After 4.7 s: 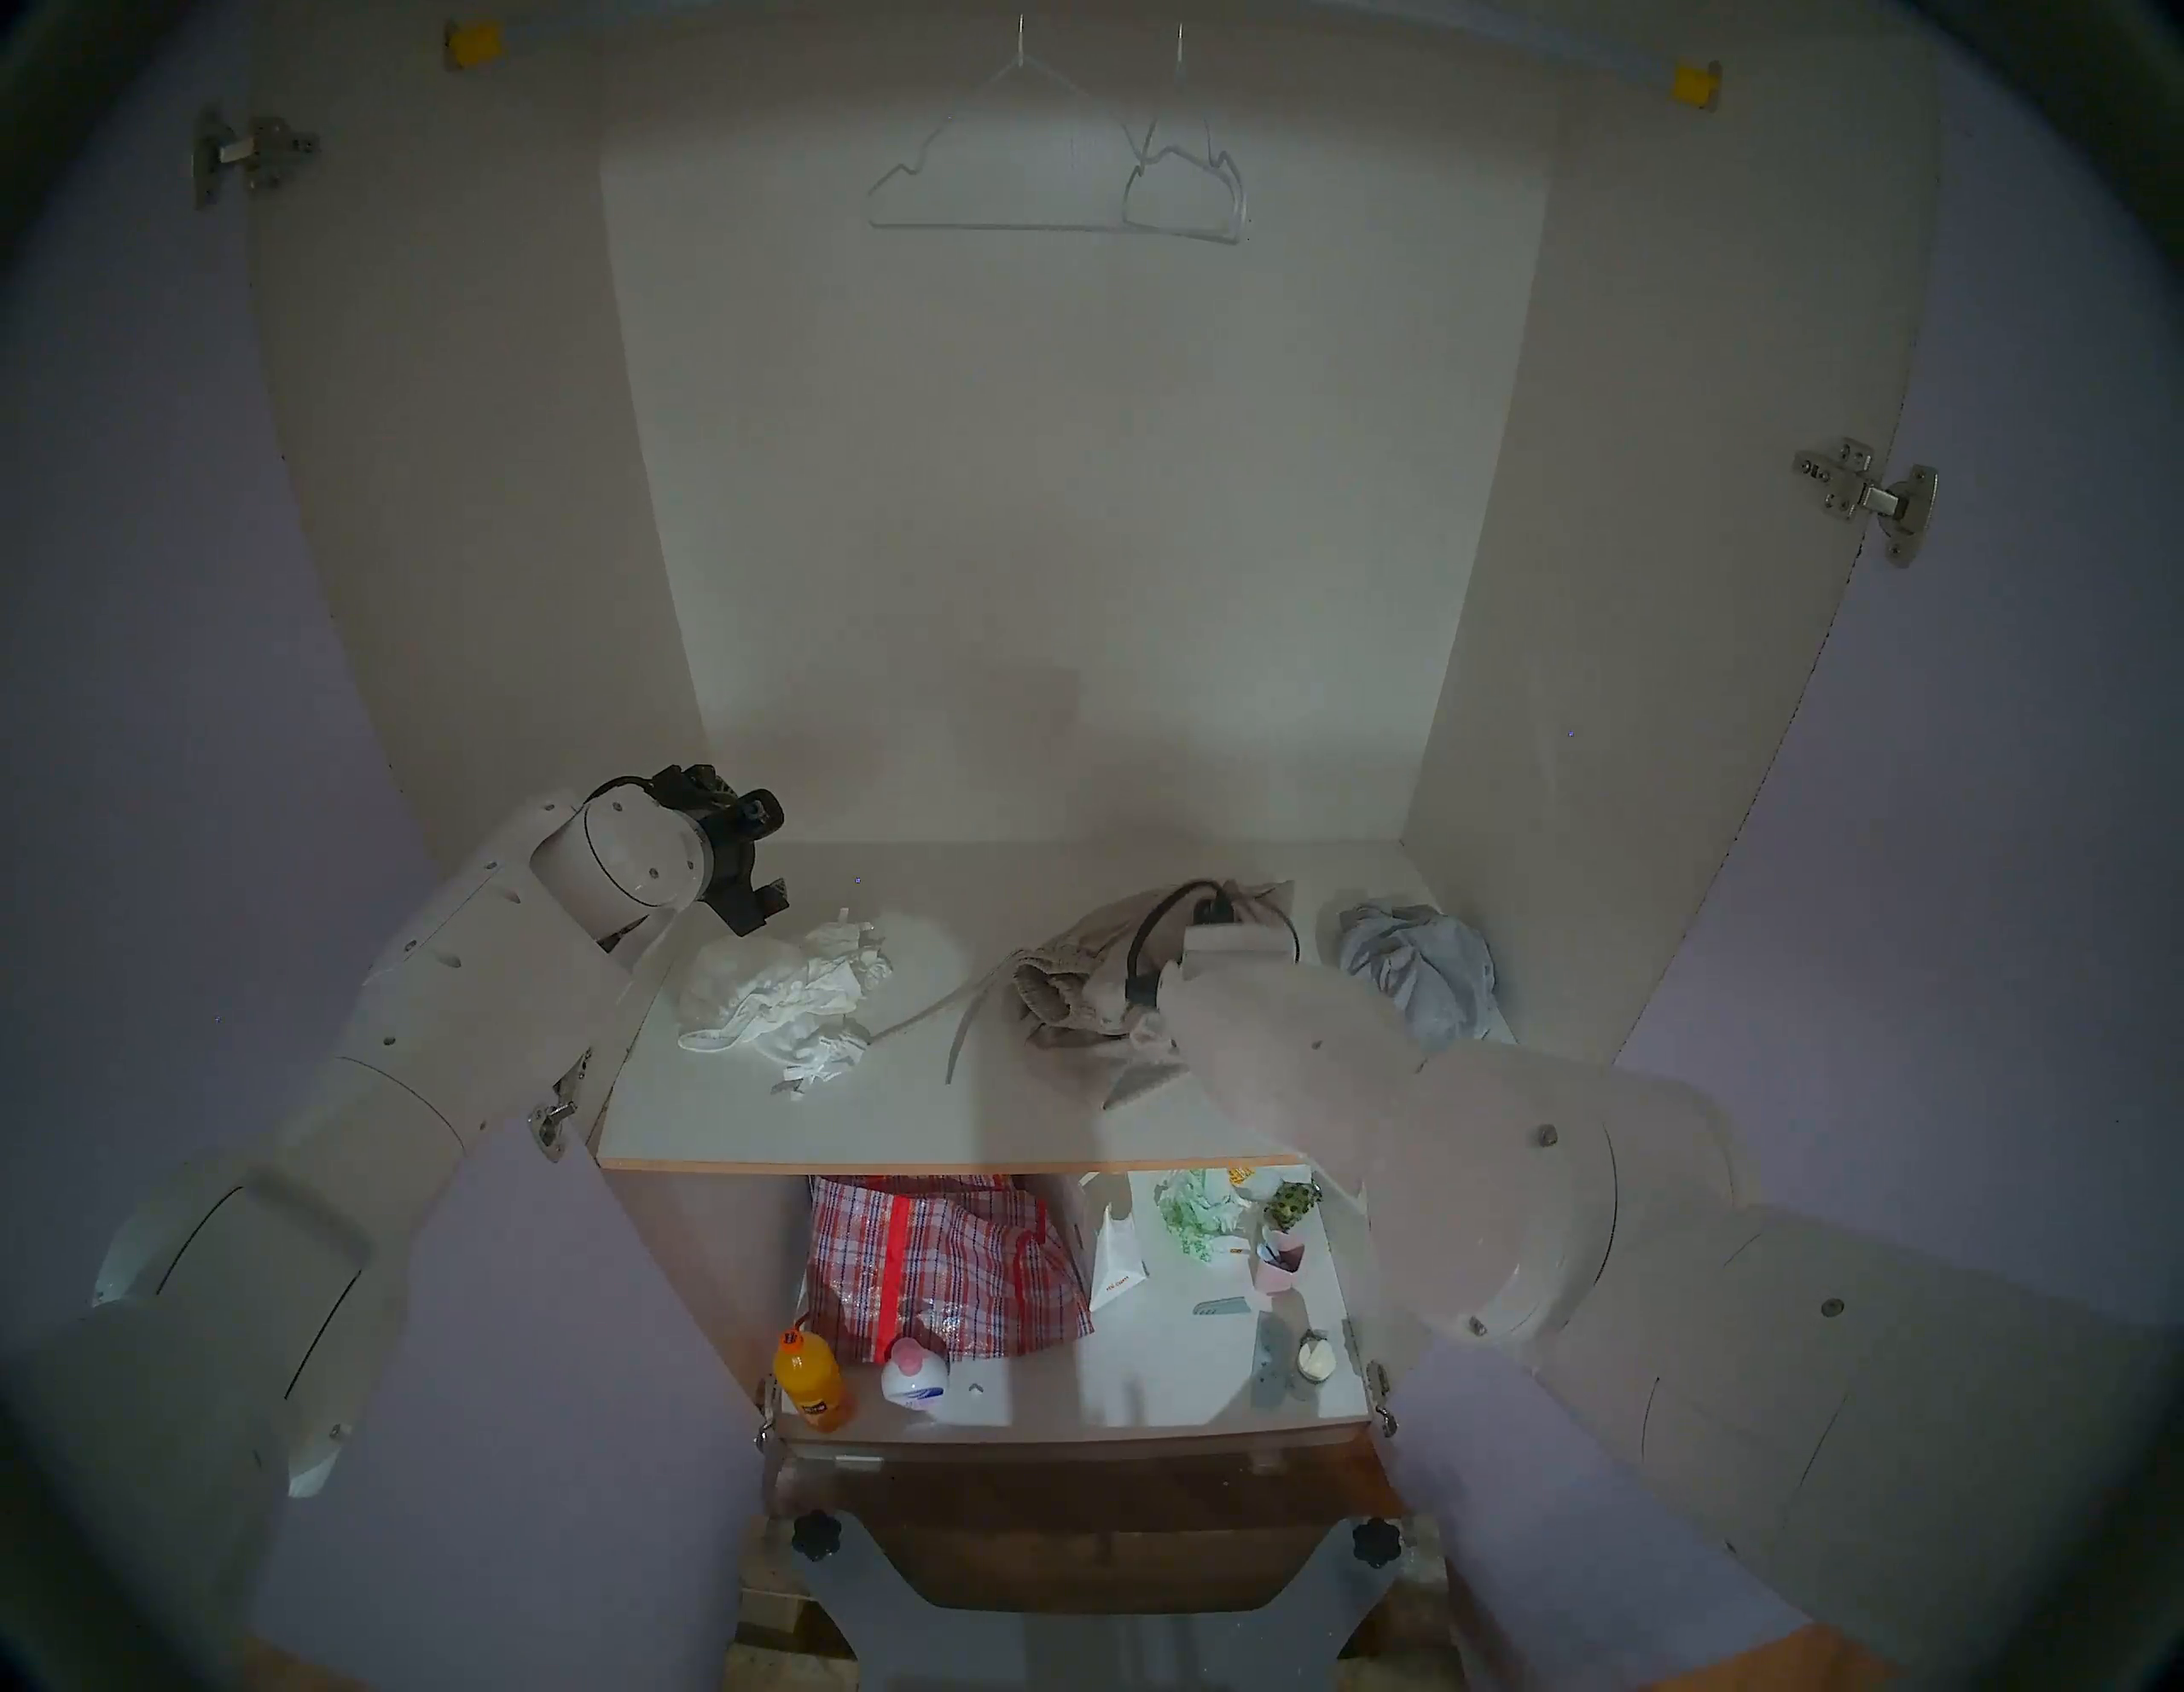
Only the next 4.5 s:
taupe top with straps: (1153, 986) (1157, 948) (1256, 869) (1307, 897) (1314, 952) (1331, 955) stops
robot's right gripper: (1188, 993)/(1183, 992) (1252, 721)/(1245, 721) (1413, 535)/(1406, 533) (1489, 616)/(1483, 616) (1398, 911)/(1392, 910) (1416, 830)/(1335, 808) (1346, 818)/(1264, 817) (1360, 820)/(1278, 833) (1413, 761)/(1317, 748) (1370, 777)/(1275, 777)

